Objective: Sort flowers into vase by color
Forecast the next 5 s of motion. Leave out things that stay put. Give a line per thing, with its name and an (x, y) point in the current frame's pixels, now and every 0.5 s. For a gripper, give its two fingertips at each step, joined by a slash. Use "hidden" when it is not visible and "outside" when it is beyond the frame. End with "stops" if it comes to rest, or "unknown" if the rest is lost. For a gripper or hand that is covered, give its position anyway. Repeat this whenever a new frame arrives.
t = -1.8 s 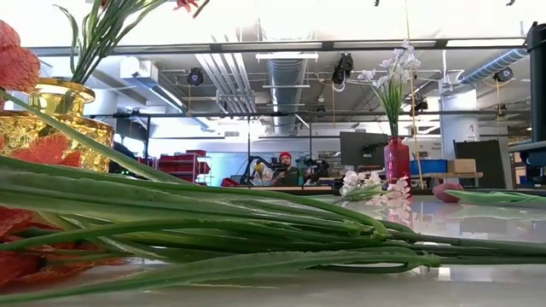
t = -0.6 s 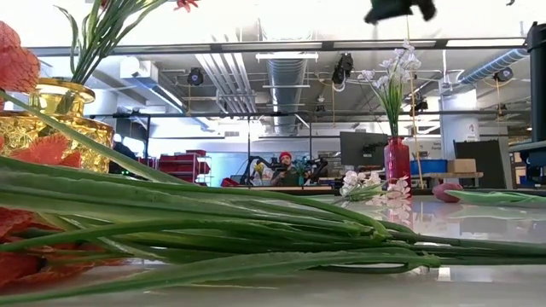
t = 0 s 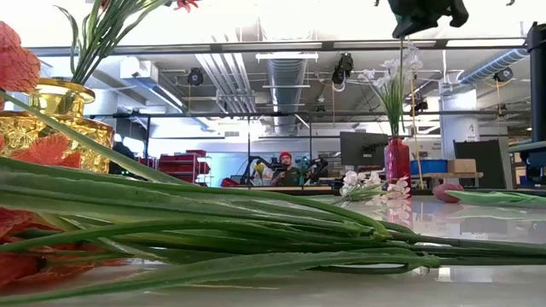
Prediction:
white and blue tulip: (401, 47) (393, 51) (391, 56) (393, 60) (395, 64) (398, 69) (400, 72) (401, 72) (404, 65) (403, 57) (388, 47)
red glass vase: (397, 167) (397, 167) (397, 167) (397, 167) (397, 167) (397, 167) (402, 167) (411, 168) stops
bunch of small white flowers: (392, 93) (393, 93) (393, 93) (392, 93) (391, 93) (390, 94) (394, 94) (405, 94) stops
robot's left gripper: (174, 6)/outside (171, 12)/(173, 5) (171, 13)/(173, 6) (170, 13)/(173, 6) (170, 13)/(173, 6) (169, 14)/(172, 8) (169, 15)/(171, 8) (169, 15)/(171, 8) (169, 15)/(171, 9) (169, 15)/(171, 8) outside
robot's right gripper: (399, 42)/(400, 42) (391, 48)/(392, 48) (387, 57)/(387, 57) (388, 61)/(389, 61) (390, 57)/(391, 57) (396, 64)/(397, 64) (398, 70)/(398, 70) (397, 71)/(398, 71) (403, 59)/(404, 59) (404, 57)/(404, 57) (396, 13)/(396, 13)

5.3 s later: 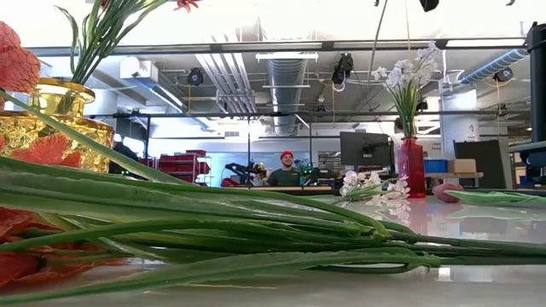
white and blue tulip: (375, 44) (369, 41) (336, 28) (303, 15) (300, 10) (305, 7) (311, 4) (410, 44) (410, 51) (409, 57) (409, 63)
robot's right gripper: outside outside outside outside outside outside outside (407, 47)/(407, 47) (414, 57)/(414, 57) (410, 57)/(410, 57) (409, 61)/(409, 61)

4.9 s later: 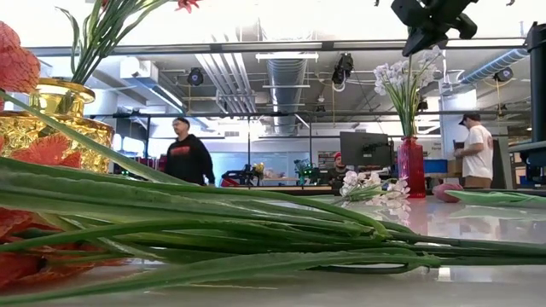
white and blue tulip: (409, 62) (409, 66) (410, 73) (410, 83) (408, 86) (406, 89) (408, 88) (409, 88) (407, 93) (404, 100) (401, 104)
robot's left gripper: outside outside (208, 4)/(211, 2) (208, 5)/(210, 3) (207, 6)/(210, 5) (205, 8)/(208, 7) (204, 10)/(207, 10) stops
robot's right gripper: (409, 61)/(409, 61) (410, 65)/(410, 66) (411, 73)/(411, 73) (411, 82)/(411, 82) (404, 94)/(404, 94) (406, 89)/(407, 89) (403, 90)/(412, 89) (410, 87)/(417, 86) (411, 90)/(412, 90) (406, 101)/(407, 101) (408, 100)/(422, 99)

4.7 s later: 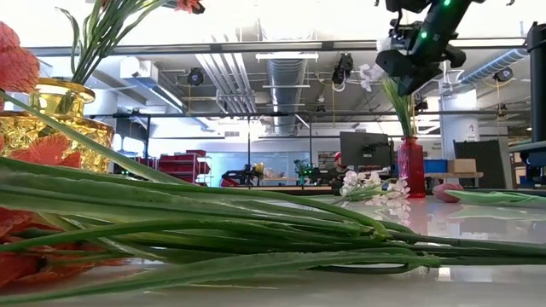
robot's left gripper: (202, 13)/(205, 13) (202, 13)/(205, 13) outside (207, 6)/(210, 6) (207, 8)/(210, 7) (206, 8)/(210, 7) (206, 8)/(210, 7) (207, 8)/(210, 7) (207, 7)/(210, 7) (207, 7)/(210, 7) (209, 15)/(212, 15)
robot's right gripper: (404, 102)/(409, 102) (411, 99)/(428, 99) (423, 92)/(439, 98) (440, 118)/(457, 122) (438, 118)/(456, 123) (437, 117)/(454, 122) (433, 118)/(450, 123) (433, 128)/(451, 132) (428, 127)/(446, 131) (426, 126)/(444, 131) (435, 139)/(453, 142)

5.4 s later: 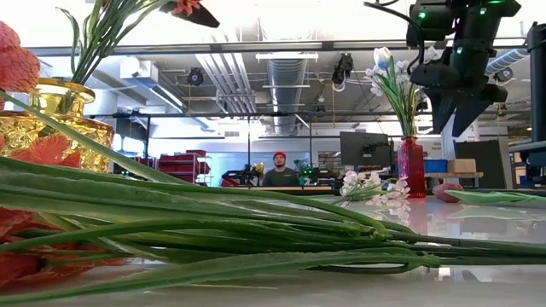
robot's left gripper: (218, 27)/(219, 27) outside outside (281, 11)/(282, 8) (272, 22)/(272, 20) (265, 25)/(265, 23) (254, 17)/(253, 14) (236, 13)/(235, 9) (212, 10)/(211, 6) (197, 22)/(196, 19) (196, 26)/(197, 23)
robot's right gripper: (439, 144)/(457, 147) (436, 142)/(454, 148) (439, 140)/(454, 146) (432, 137)/(446, 145) (429, 136)/(444, 144) (426, 135)/(440, 143) (425, 135)/(439, 143) (424, 135)/(439, 143) (406, 127)/(422, 137) (375, 117)/(388, 131) (346, 147)/(361, 158)

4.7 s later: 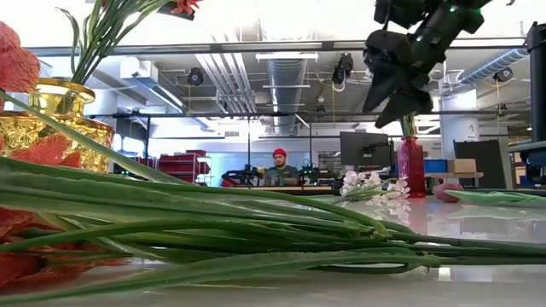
pink tulip: (491, 197) (491, 197) (491, 197) (491, 197) (482, 197) (473, 197) (393, 109) (313, 20) (275, 38) stops
robot's left gripper: (195, 20)/(195, 16) (195, 23)/(197, 21) (193, 30)/(193, 30) (189, 37)/(189, 36) (187, 32)/(188, 30) outside outside outside outside outside outside
robot's right gripper: (366, 123)/(377, 136) (340, 157)/(357, 167) (366, 154)/(384, 159) (498, 165)/(512, 163) (524, 229)/(537, 224) (506, 226)/(507, 225) (411, 116)/(411, 116) outside outside outside outside

